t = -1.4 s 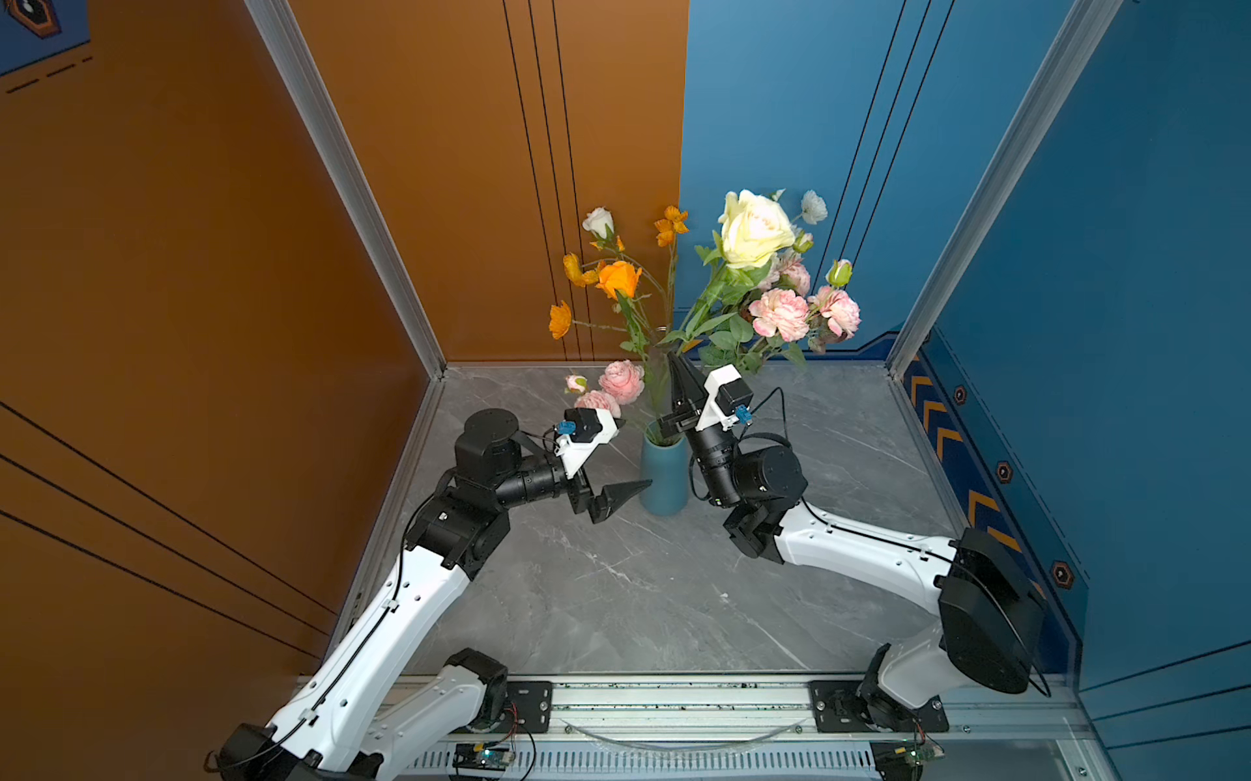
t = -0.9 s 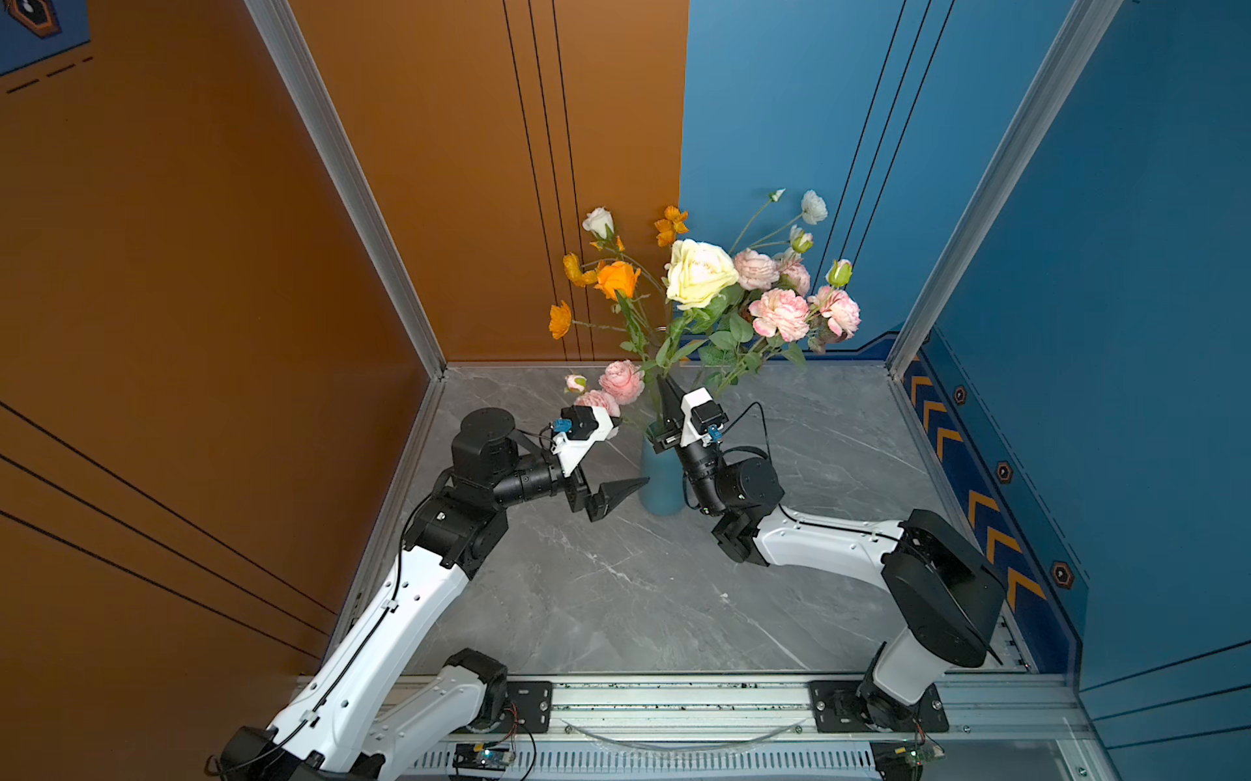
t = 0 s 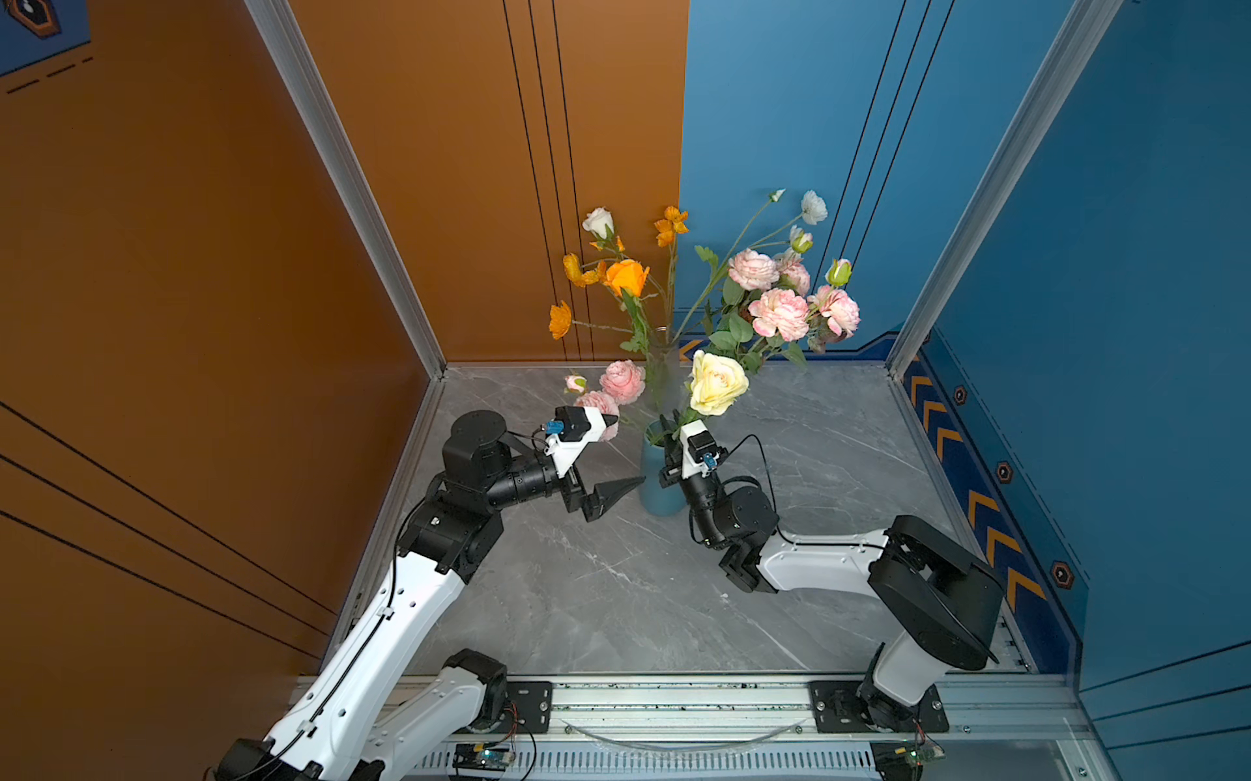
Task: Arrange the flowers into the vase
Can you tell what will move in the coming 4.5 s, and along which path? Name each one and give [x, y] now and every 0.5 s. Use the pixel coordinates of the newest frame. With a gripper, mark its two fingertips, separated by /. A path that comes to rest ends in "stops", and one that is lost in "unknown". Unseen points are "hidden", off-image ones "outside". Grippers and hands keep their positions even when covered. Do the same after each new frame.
pale yellow rose: [704, 400] [661, 417] [647, 426] stops
robot's left gripper: [617, 420]/[643, 477] [616, 419]/[642, 476] [612, 421]/[640, 480] [532, 446]/[583, 499] [438, 479]/[505, 477] [424, 520]/[476, 498] [460, 490]/[509, 477] [488, 481]/[536, 479] stops
robot's right gripper: [662, 416]/[673, 412] [645, 441]/[690, 425] [668, 460]/[716, 443] [734, 472]/[791, 455] [821, 490]/[879, 500] [850, 481]/[898, 506] [833, 487]/[881, 501] [815, 476]/[862, 484] [807, 464]/[855, 468] [809, 465]/[857, 470]

